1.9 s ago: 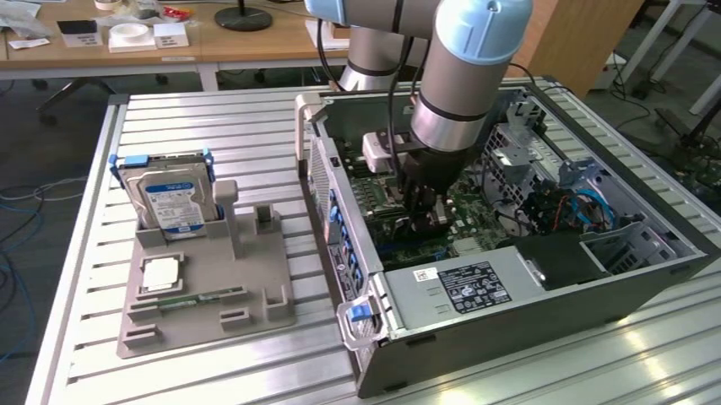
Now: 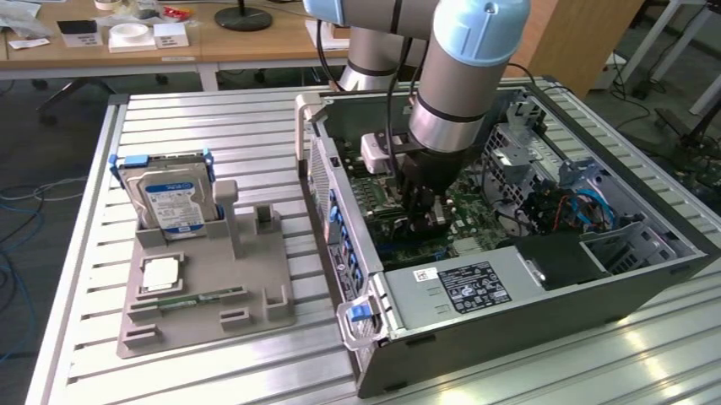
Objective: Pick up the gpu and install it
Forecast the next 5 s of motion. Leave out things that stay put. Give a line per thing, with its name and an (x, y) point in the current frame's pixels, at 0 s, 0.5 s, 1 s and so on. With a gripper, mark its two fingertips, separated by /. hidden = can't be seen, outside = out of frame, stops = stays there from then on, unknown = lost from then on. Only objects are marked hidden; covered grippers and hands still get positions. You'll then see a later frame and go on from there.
gripper: (405, 224)/(409, 233) (405, 224)/(409, 233) (403, 220)/(410, 236) (402, 215)/(412, 240) (402, 214)/(413, 239) (404, 205)/(416, 231) (407, 195)/(419, 221) (410, 184)/(423, 210) (413, 176)/(425, 202) stops

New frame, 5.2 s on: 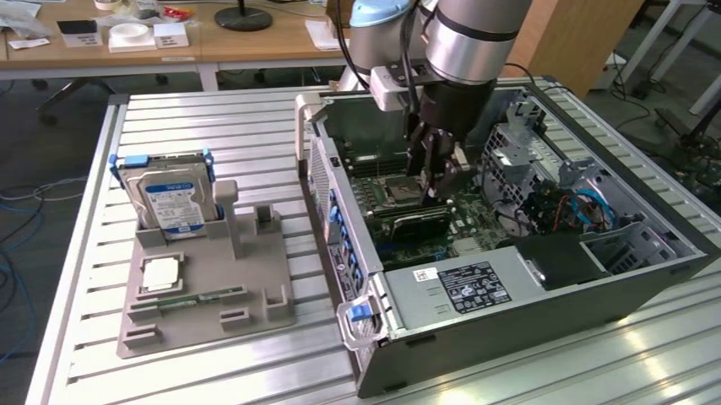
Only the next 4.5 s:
gripper: (412, 176)/(426, 202) (412, 175)/(426, 201) (412, 175)/(426, 201) (412, 176)/(425, 201) (414, 181)/(423, 198) (417, 188)/(419, 191) (418, 189)/(418, 190) (418, 189)/(418, 190) (417, 193)/(417, 193) (416, 196)/(416, 197)

